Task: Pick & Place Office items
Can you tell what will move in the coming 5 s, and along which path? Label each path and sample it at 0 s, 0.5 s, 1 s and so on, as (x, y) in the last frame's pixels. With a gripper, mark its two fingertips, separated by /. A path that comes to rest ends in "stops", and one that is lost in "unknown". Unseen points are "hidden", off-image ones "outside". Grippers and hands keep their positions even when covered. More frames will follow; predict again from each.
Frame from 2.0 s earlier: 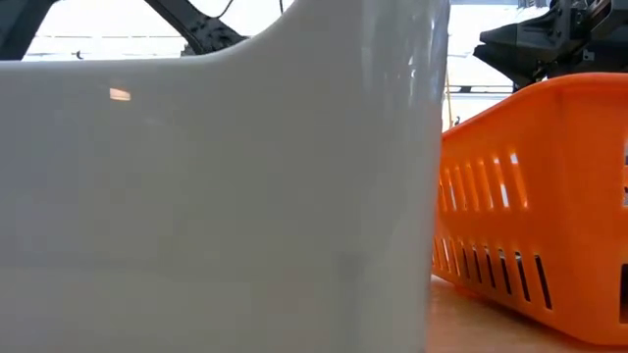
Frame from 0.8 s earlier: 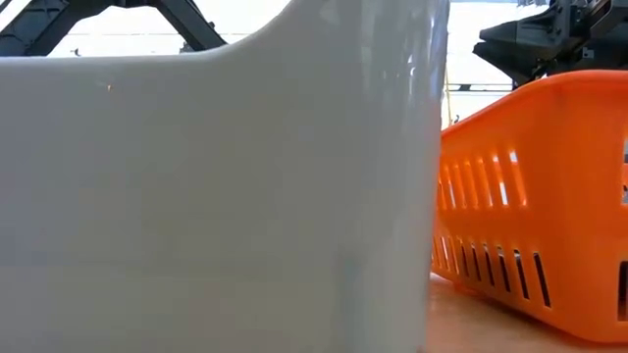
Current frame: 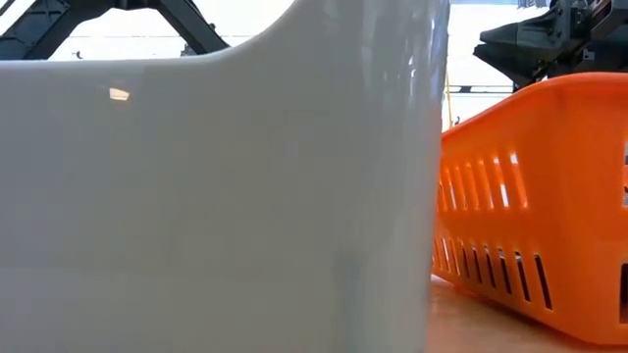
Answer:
white plastic bin: (216, 191) (216, 191) (216, 191) (216, 191) (216, 191) (216, 191) (216, 191) (207, 188) (191, 188) (175, 191) (172, 191)
red stapler: hidden hidden hidden hidden hidden (157, 8) (139, 55) hidden hidden hidden hidden
left gripper: (0, 144)/(272, 134) (0, 114)/(287, 103) (0, 54)/(294, 54) (0, 0)/(277, 8) outside (98, 0)/(177, 0) (88, 58)/(149, 38) (79, 99)/(141, 75) (93, 101)/(150, 79) (126, 82)/(172, 64) (152, 12)/(167, 4)

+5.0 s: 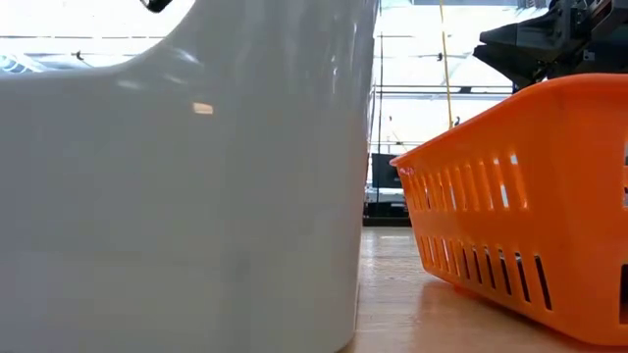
left gripper: (152, 12)/(167, 4) outside (144, 5)/(154, 28) (145, 33)/(139, 55) (140, 55)/(133, 74) (131, 63)/(126, 80) stops
right gripper: (480, 36)/(474, 52) (480, 36)/(474, 52) (480, 37)/(473, 53) (482, 32)/(475, 47) (489, 33)/(481, 48) (498, 42)/(489, 56) (493, 72)/(486, 83) (485, 92)/(480, 101) (482, 98)/(478, 105) (480, 103)/(477, 109) (480, 103)/(477, 109)

